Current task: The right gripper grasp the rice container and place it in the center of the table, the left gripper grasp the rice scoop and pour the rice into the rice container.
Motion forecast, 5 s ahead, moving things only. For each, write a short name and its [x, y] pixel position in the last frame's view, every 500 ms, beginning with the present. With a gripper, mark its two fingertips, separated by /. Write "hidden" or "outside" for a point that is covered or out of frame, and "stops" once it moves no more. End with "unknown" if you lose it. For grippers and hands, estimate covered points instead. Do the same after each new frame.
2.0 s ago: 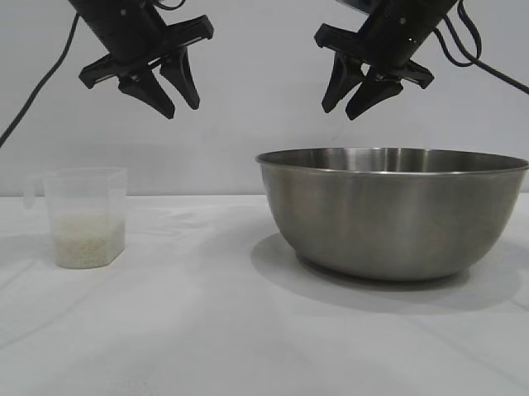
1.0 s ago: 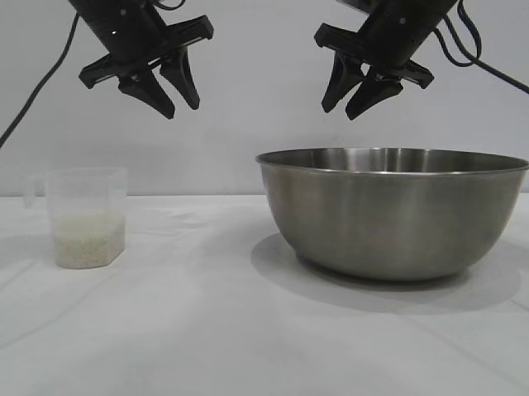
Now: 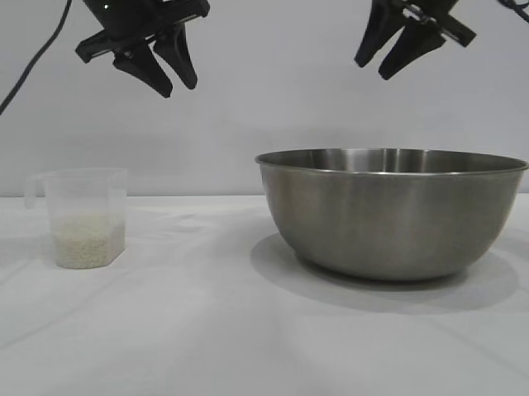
stainless steel bowl: [392, 213] [392, 213] [392, 213] [392, 213] [370, 216] [330, 220] [324, 221] stops
right gripper: [360, 65]/[384, 78] [435, 33]/[465, 47] [488, 129]/[519, 139] [491, 166]/[522, 174] [471, 186]/[491, 188] [428, 188]/[441, 189] [408, 170]/[451, 183] [459, 71]/[509, 85] outside outside outside

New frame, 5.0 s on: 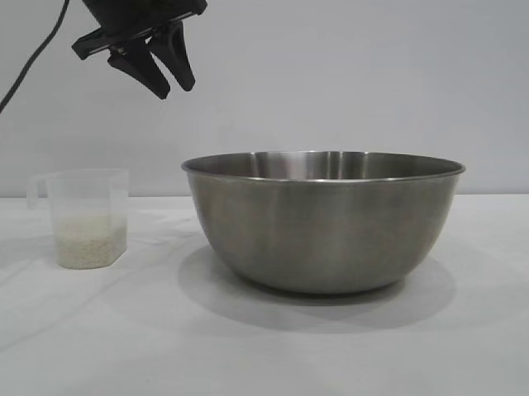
left gripper: [164, 98]/[189, 90] [166, 38]/[192, 34] [120, 0]/[149, 2] outside outside [1, 200]/[7, 172] [14, 198]/[27, 173] [22, 191]/[40, 168] [29, 210]/[48, 192] [38, 223]/[59, 209] [44, 224]/[70, 213]

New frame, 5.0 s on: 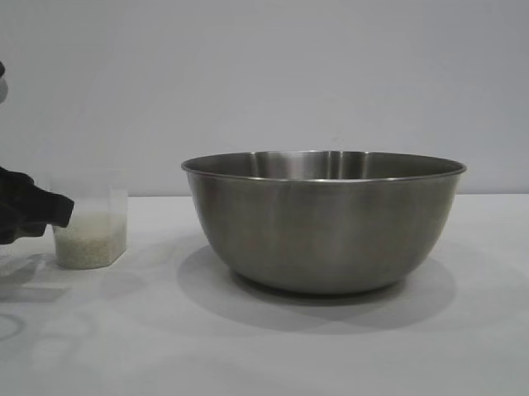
clear plastic measuring cup: [84, 217] [87, 217] [111, 216] [132, 175] [187, 105] [237, 56] [265, 90] [289, 115] [293, 105] [295, 75] [219, 97]
left gripper: [44, 224]/[70, 213] [67, 205]/[79, 202] [99, 193]/[109, 191] [119, 149]/[128, 148] [176, 69]/[183, 65] [234, 9]/[241, 4] [276, 33]/[283, 25] [311, 50]/[319, 41] [317, 44]/[326, 36] [305, 21]/[313, 15] [216, 59]/[223, 55]

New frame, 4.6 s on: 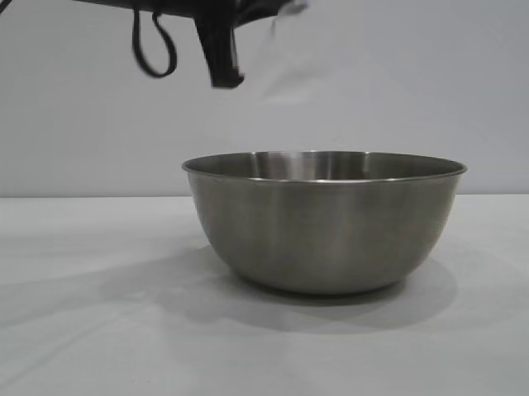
clear plastic measuring cup: [296, 58] [199, 107] [109, 157] [103, 192] [107, 209] stops
left gripper: [296, 7]/[303, 2] [196, 72]/[203, 68] [102, 137]/[110, 134] [82, 177]/[94, 171] [65, 202]/[80, 191] [12, 160]/[16, 145] outside outside outside outside outside

